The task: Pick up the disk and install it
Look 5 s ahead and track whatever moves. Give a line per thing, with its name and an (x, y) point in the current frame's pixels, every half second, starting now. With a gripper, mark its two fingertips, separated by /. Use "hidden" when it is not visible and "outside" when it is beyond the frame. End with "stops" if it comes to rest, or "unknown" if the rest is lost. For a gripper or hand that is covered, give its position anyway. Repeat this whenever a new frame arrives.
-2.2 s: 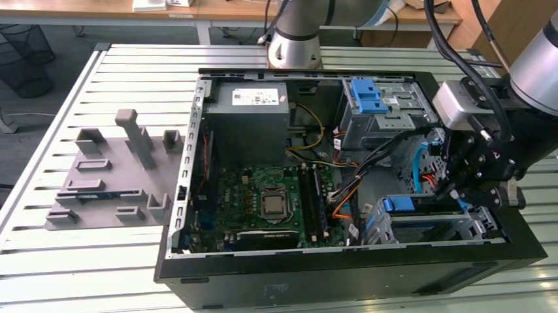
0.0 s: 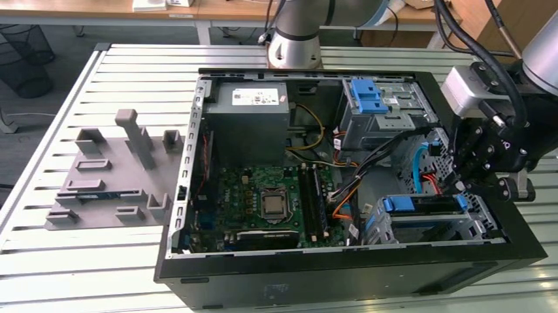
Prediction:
black robot gripper: (441, 190)/(446, 194) (441, 190)/(446, 194) (441, 190)/(445, 194) (440, 190)/(444, 194) (435, 190)/(440, 194) (430, 190)/(434, 194) (425, 190)/(430, 193) (428, 184)/(433, 189) (437, 175)/(442, 179) (441, 164)/(446, 168) (435, 153)/(441, 158)

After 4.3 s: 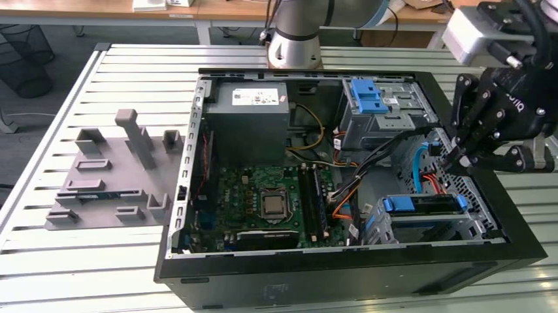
black robot gripper: (443, 168)/(448, 172) (437, 157)/(443, 162) (433, 150)/(439, 156) (431, 148)/(437, 155) (429, 146)/(436, 155) (426, 144)/(435, 155) (425, 142)/(433, 155) (426, 146)/(434, 158) (426, 150)/(434, 160) (426, 152)/(433, 162) (426, 154)/(433, 164)

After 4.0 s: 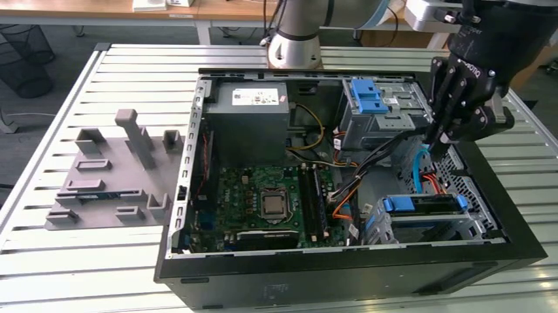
black robot gripper: (426, 150)/(434, 160) (426, 152)/(433, 162) (426, 154)/(433, 164) (425, 156)/(432, 166) (425, 159)/(431, 167) (423, 163)/(429, 171) (422, 168)/(426, 174) (421, 171)/(425, 177) (421, 173)/(425, 179) stops

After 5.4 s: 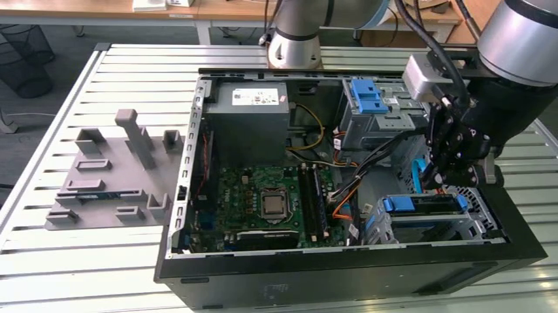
black robot gripper: (420, 183)/(425, 189) (420, 185)/(425, 191) (420, 188)/(424, 193) (419, 190)/(424, 196) (419, 192)/(424, 197) stops

